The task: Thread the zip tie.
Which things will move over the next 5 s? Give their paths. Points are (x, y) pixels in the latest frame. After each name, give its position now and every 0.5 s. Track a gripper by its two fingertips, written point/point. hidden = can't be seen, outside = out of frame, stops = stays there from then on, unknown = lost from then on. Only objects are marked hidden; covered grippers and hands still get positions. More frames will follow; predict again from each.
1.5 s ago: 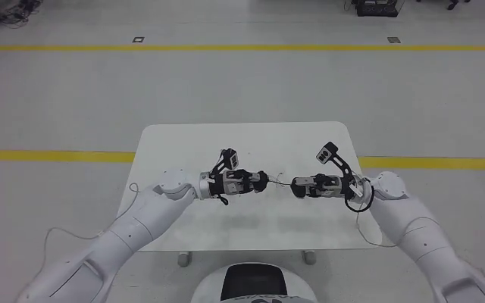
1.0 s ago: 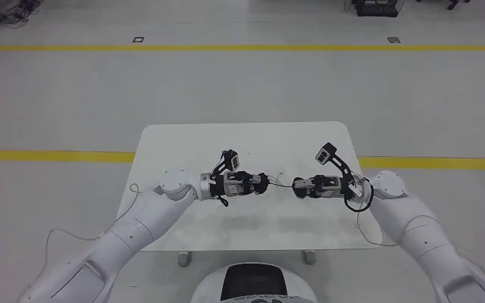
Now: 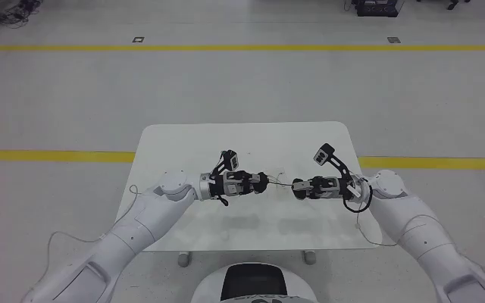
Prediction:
robot's left gripper: (268, 180)/(268, 180) (267, 180)/(267, 179) (263, 192)/(262, 166) (270, 196)/(273, 166) (276, 196)/(283, 166) (276, 193)/(287, 165) (278, 194)/(288, 167) (276, 194)/(285, 165) stops

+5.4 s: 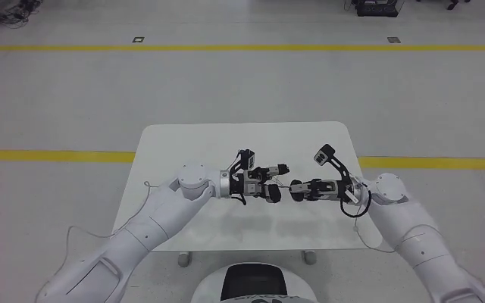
black zip tie: (275, 186) (275, 186) (275, 185) (274, 184) (274, 184) (273, 184) (267, 184) (262, 186) (263, 194) stops
robot's left gripper: (279, 195)/(286, 167) (283, 192)/(288, 173) (286, 188)/(289, 178) (288, 185)/(289, 183) (288, 185)/(288, 185) (287, 185)/(287, 185) (284, 186)/(284, 186) (274, 185)/(274, 185) (275, 191)/(275, 191) stops
robot's right gripper: (289, 189)/(289, 190) (289, 189)/(289, 189) (289, 188)/(289, 188) (289, 185)/(289, 185) (287, 187)/(286, 187) (292, 179)/(287, 190) (303, 170)/(291, 194) stops

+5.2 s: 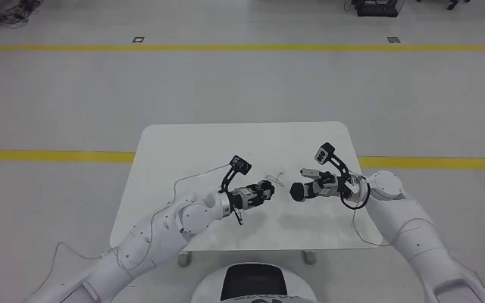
black zip tie: (261, 193) (253, 189) (248, 187) (254, 192) (256, 192) (257, 192) (258, 192) (254, 187) (246, 185) stops
robot's left gripper: (274, 190)/(274, 190) (259, 180)/(259, 181) (259, 180)/(259, 180) (261, 182)/(261, 182) (275, 194)/(276, 194) (272, 190)/(272, 190) (270, 189)/(271, 189) (263, 182)/(264, 182) (258, 180)/(258, 180) stops
robot's right gripper: (303, 170)/(291, 194) (303, 170)/(291, 194) (284, 157)/(295, 173) (279, 162)/(297, 173) (279, 162)/(297, 173) (275, 165)/(302, 170) (269, 172)/(300, 171) (268, 171)/(300, 171) (268, 175)/(301, 175) (263, 179)/(296, 180) (259, 178)/(294, 177)

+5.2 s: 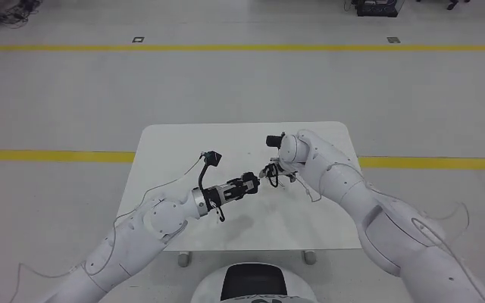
robot's right gripper: (257, 175)/(292, 176) (257, 173)/(291, 177) (256, 175)/(290, 177) (263, 175)/(284, 176) (269, 179)/(284, 179) (273, 183)/(283, 183) (273, 185)/(284, 185) (272, 183)/(282, 181) (274, 186)/(283, 184) (276, 189)/(284, 187) (279, 186)/(282, 186)

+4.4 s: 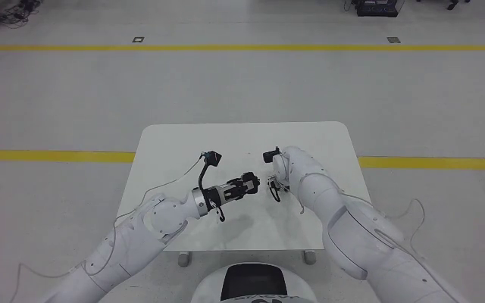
robot's right gripper: (276, 189)/(284, 187) (279, 186)/(281, 186) (279, 188)/(286, 187) (270, 186)/(290, 182) (269, 175)/(285, 172) (271, 162)/(287, 161) (265, 161)/(297, 158) (268, 169)/(295, 154) (273, 183)/(297, 161) (271, 193)/(292, 168) (273, 198)/(292, 171)

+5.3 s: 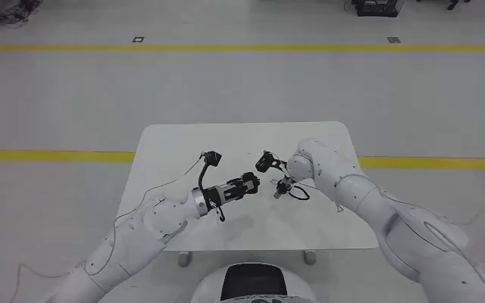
robot's right gripper: (274, 199)/(292, 173) (278, 193)/(287, 180) (275, 196)/(284, 183) (275, 196)/(283, 185) (277, 197)/(283, 188) stops

